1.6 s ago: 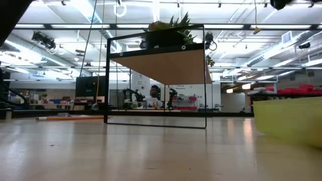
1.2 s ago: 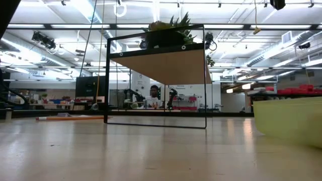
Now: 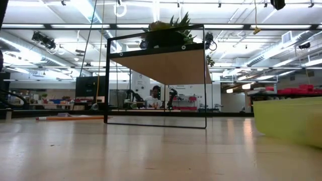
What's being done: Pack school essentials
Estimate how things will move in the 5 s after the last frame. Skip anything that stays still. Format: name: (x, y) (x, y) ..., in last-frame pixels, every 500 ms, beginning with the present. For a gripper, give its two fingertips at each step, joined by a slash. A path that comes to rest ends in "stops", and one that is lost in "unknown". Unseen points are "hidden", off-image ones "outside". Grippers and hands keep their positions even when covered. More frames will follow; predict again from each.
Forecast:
robot's left gripper: outside (124, 17)/(123, 16) (107, 38)/(107, 38) (91, 69)/(91, 69) (92, 94)/(93, 93) (102, 99)/(105, 97) (98, 106)/(101, 104) (100, 104)/(103, 104) (103, 114)/(105, 114) (98, 123)/(100, 123) (99, 124)/(99, 124)

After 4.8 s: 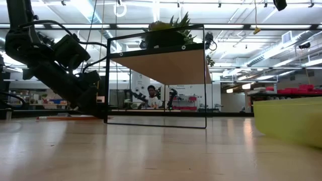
orange pencil: (75, 118) (77, 116) (85, 108) (94, 105) (97, 117) (97, 117) (97, 117) (96, 118) (90, 120) (74, 121) (45, 123)
robot's left gripper: (98, 124)/(98, 125) (106, 117)/(106, 117) (112, 106)/(112, 106) (120, 79)/(120, 79) (110, 99)/(111, 99) (93, 112)/(94, 112) (90, 118)/(92, 118) (80, 125)/(81, 125) (69, 129)/(69, 129) (53, 127)/(54, 127) (18, 128)/(18, 128)

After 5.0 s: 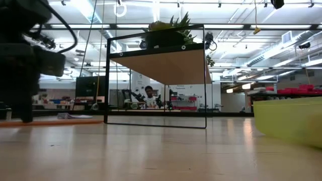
orange pencil: (45, 123) (27, 125) (13, 127) (13, 127) (14, 127) (14, 127) (14, 127) (14, 127) (14, 127) (16, 128) (27, 131)
robot's left gripper: (18, 128)/(18, 128) outside outside outside outside outside outside outside (5, 123)/outside outside (6, 141)/(1, 141)
robot's right gripper: outside outside outside outside outside outside outside outside/(73, 2) outside outside outside

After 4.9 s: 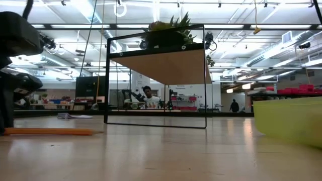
orange pencil: (20, 131) (53, 134) (79, 138) (83, 137) (84, 136) (86, 136) (87, 136) (87, 135) (90, 135) (94, 132) (95, 132)
robot's left gripper: (1, 138)/outside (49, 138)/(44, 139) (64, 142)/(59, 143) (64, 141)/(59, 142) (66, 140)/(61, 141) (68, 140)/(62, 141) (67, 140)/(62, 141) (67, 139)/(62, 140) (75, 138)/(70, 139) (76, 136)/(71, 136) (74, 134)/(62, 136)
robot's right gripper: outside outside outside outside outside/(204, 14) (101, 48)/(119, 70) (115, 104)/(131, 107) (134, 130)/(145, 128) (135, 155)/(146, 147) (141, 153)/(145, 150) (144, 153)/(146, 150)

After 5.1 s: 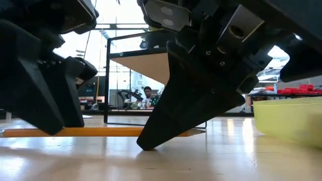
orange pencil: (95, 132) (131, 95) (188, 25) (272, 18) hidden hidden hidden hidden hidden hidden hidden
robot's left gripper: (73, 132)/(52, 135) (52, 96)/(12, 92) (41, 45)/(23, 34) (34, 34)/(25, 28) (38, 32)/(31, 27) (38, 32)/(32, 28) (35, 33)/(29, 29) (31, 37)/(27, 34) (27, 36)/(25, 34) outside outside
robot's right gripper: (144, 151)/(146, 149) (169, 117)/(170, 116) (225, 5)/(224, 11) outside outside outside outside outside outside outside outside

